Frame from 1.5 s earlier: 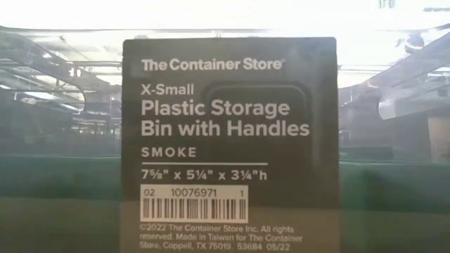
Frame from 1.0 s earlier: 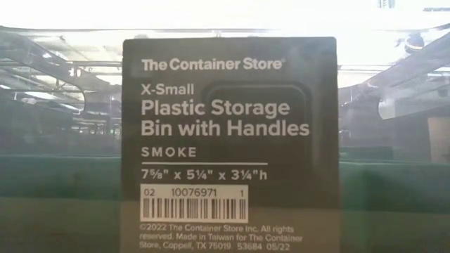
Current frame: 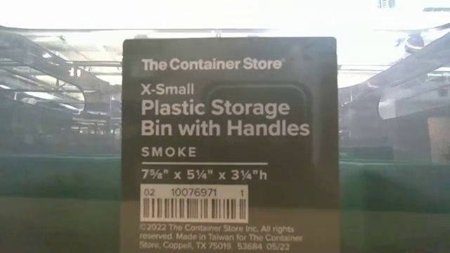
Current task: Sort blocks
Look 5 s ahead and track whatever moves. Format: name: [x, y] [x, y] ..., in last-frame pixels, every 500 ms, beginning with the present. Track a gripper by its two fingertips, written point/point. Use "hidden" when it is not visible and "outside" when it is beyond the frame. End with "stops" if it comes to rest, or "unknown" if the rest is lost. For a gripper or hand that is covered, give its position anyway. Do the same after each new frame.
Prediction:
left gripper: outside outside outside outside [162, 11]/[162, 0] [175, 32]/[179, 20] [157, 80]/[176, 69] [133, 109]/[163, 101] [119, 120]/[149, 115] [105, 130]/[134, 126] outside
right gripper: outside outside outside [306, 55]/[323, 53] [320, 103]/[350, 103] [307, 114]/[339, 116] [289, 100]/[318, 104] [285, 95]/[313, 98] [285, 95]/[313, 98] [285, 95]/[313, 98] outside

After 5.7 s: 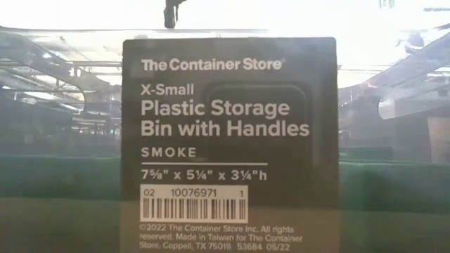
left gripper: outside outside outside outside outside outside [187, 8]/[186, 0] [170, 15]/[170, 0] [169, 16]/[169, 0] [165, 67]/[183, 53] [134, 102]/[162, 91]
right gripper: outside outside outside outside outside [275, 20]/[289, 17] [330, 95]/[357, 95] [327, 112]/[355, 116] [320, 116]/[348, 119] [288, 81]/[316, 84] [278, 70]/[306, 74]

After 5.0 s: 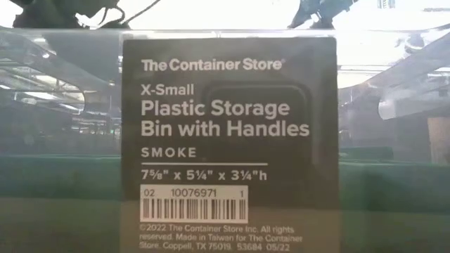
left gripper: [134, 102]/[162, 91] [120, 125]/[149, 114] [118, 128]/[145, 118] [117, 129]/[143, 121] [116, 130]/[141, 123] outside outside outside outside outside outside

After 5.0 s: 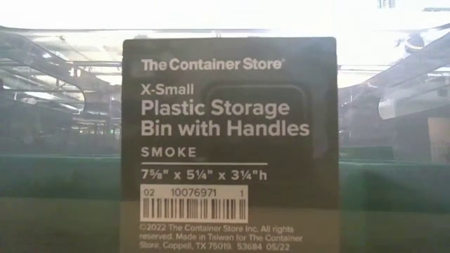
right gripper: outside outside outside [279, 14]/[291, 12] [309, 71]/[331, 73] [324, 107]/[352, 111] [316, 112]/[345, 116] [285, 109]/[316, 112] [271, 134]/[306, 134] [272, 143]/[305, 143] [273, 147]/[304, 147]

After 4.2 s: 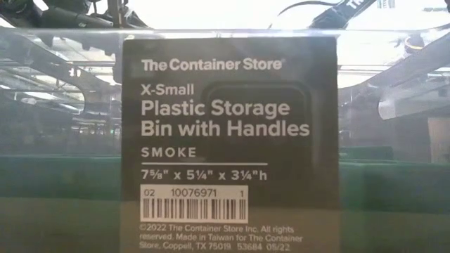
green block: hidden hidden hidden hidden hidden hidden hidden [246, 6] [219, 10] hidden hidden
right gripper: [271, 141]/[306, 141] [272, 145]/[305, 145] [273, 149]/[303, 149] [276, 151]/[301, 151] [279, 149]/[299, 149] [276, 127]/[298, 127] [266, 65]/[291, 65] [242, 24]/[269, 21] [205, 17]/[244, 8] [188, 4]/[231, 21] [192, 30]/[245, 41]

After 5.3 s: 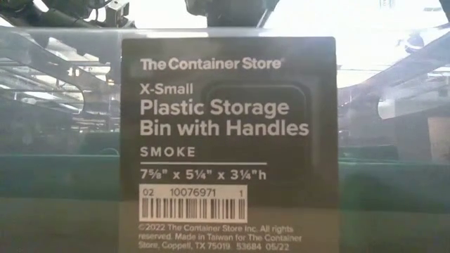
right gripper: [197, 53]/[257, 53] [195, 65]/[257, 65] [194, 78]/[257, 78] [186, 64]/[247, 64] [224, 64]/[275, 64] [292, 76]/[328, 76] [320, 97]/[350, 97] [320, 112]/[351, 112] [334, 115]/[370, 110] [357, 121]/[398, 110] [340, 121]/[375, 115]

